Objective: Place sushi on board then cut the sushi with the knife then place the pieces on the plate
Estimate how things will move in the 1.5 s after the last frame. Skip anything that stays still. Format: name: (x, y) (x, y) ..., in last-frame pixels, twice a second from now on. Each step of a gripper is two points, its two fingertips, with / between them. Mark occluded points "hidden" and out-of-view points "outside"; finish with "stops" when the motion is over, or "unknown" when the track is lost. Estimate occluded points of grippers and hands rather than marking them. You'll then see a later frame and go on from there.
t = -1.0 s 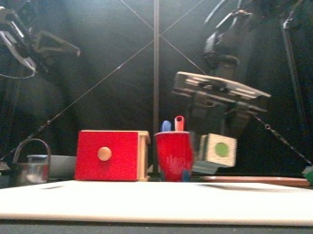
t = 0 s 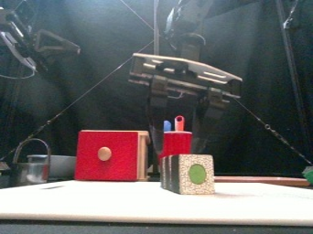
left gripper: (79, 52)/(78, 49) (81, 57)/(80, 53) (84, 66)/(82, 63) (83, 74)/(82, 71)
right gripper: (159, 165)/(191, 167) (210, 114)/(201, 107) (198, 122)/(197, 117) (185, 133)/(182, 127)

